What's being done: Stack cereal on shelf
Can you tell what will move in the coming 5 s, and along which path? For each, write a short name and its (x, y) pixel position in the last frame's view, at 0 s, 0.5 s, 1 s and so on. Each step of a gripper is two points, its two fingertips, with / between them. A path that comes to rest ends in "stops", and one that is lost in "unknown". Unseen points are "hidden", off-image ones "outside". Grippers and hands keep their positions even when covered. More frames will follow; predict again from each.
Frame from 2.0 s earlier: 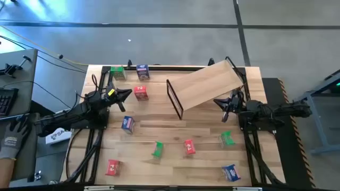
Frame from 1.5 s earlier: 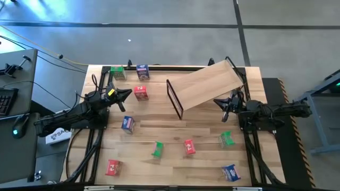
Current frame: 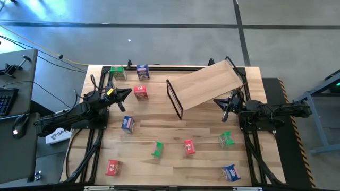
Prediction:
red cereal box: (190, 147) (190, 147) (190, 147) (190, 147) (190, 147) (190, 147) (190, 147) (190, 147) (190, 147) (189, 131) (186, 91)
robot's left gripper: (131, 89)/(132, 90) (131, 88)/(131, 89) (133, 93)/(133, 93) (136, 97)/(136, 97) stops
robot's right gripper: (214, 100)/(214, 100) (214, 100)/(214, 100) (216, 100)/(216, 100) (224, 101)/(224, 101) (201, 109)/(201, 108) (191, 137)/(196, 132) (187, 148)/(196, 143) (186, 148)/(196, 144) (188, 148)/(194, 145) (189, 134)/(193, 128) (186, 87)/(187, 79)

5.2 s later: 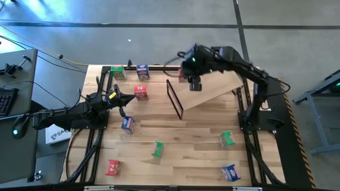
red cereal box: (185, 75) (181, 77) stops
robot's right gripper: (185, 78)/(185, 71) (180, 78)/(179, 72) (179, 78)/(177, 72) (180, 80)/(178, 74) (180, 81)/(179, 74) (177, 76)/(175, 67) (187, 77)/(187, 70) (189, 88)/(189, 88) stops

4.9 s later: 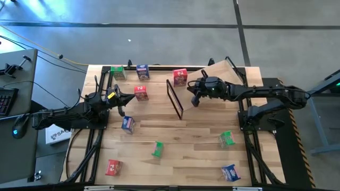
robot's left gripper: (135, 96)/(135, 96) (135, 95)/(135, 95) (135, 95)/(135, 95) (135, 94)/(135, 94) (136, 91)/(136, 91) (132, 107)/(134, 111) (124, 122)/(132, 126) (123, 123)/(132, 127) (121, 125)/(130, 130) (122, 123)/(131, 127) (131, 122)/(135, 125)
robot's right gripper: (187, 88)/(187, 88) (186, 86)/(186, 86) (184, 83)/(184, 83) (185, 85)/(185, 85) (193, 90)/(193, 90) (193, 98)/(193, 98) (195, 100)/(195, 100) (196, 101)/(196, 101) stops

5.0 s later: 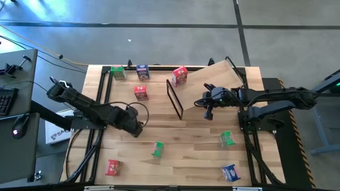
blue cereal box: hidden (167, 122) (180, 129) (178, 130) (176, 132) (177, 132) (177, 133) (177, 134) (177, 135) (181, 131) (191, 113)
robot's left gripper: (131, 122)/(135, 125) (163, 117)/(165, 122) (176, 124)/(176, 130) (175, 125)/(176, 132) (173, 123)/(173, 132) (164, 128)/(164, 132) (168, 130)/(168, 133) (170, 132)/(170, 134) (170, 131)/(170, 132) (161, 120)/(161, 121) (160, 119)/(160, 120)
robot's right gripper: (197, 103)/(197, 103) (202, 105)/(202, 105) (204, 109)/(204, 109) (204, 110)/(204, 110) (203, 111)/(203, 110) (192, 130)/(192, 122) (179, 135)/(180, 124) (177, 136)/(179, 126) (179, 136)/(179, 130) (181, 139)/(180, 134) (200, 108)/(197, 102)

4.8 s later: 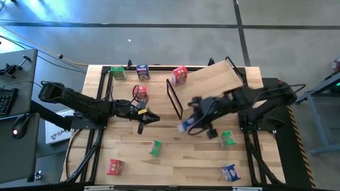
blue cereal box: (188, 125) (196, 95) (200, 77) (200, 75) (199, 74) (199, 74) (199, 74) (198, 72) stops
robot's left gripper: (160, 119)/(160, 120) (160, 119)/(160, 120) (160, 119)/(160, 120) (160, 118)/(160, 120) (160, 118)/(160, 120) (160, 118)/(160, 119) (161, 112)/(161, 112) stops
robot's right gripper: (192, 127)/(189, 120) (205, 87)/(204, 81) (203, 79)/(202, 73) (200, 78)/(200, 73) (198, 75)/(198, 67) (205, 75)/(206, 66) (203, 85)/(204, 84) (200, 82)/(200, 81) stops

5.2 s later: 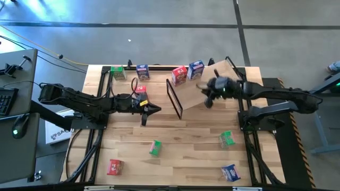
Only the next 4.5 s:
green cereal box: (227, 140) (227, 140) (227, 140) (226, 139) (215, 119) (205, 93) (211, 75) (212, 72) stops
robot's right gripper: (201, 92)/(202, 91) (220, 122)/(224, 118) (225, 138)/(235, 134) (225, 140)/(232, 138) (218, 131)/(222, 127) (212, 96)/(213, 89) (218, 79)/(217, 73) (216, 77)/(215, 71) (216, 73)/(215, 65) (218, 69)/(219, 60)

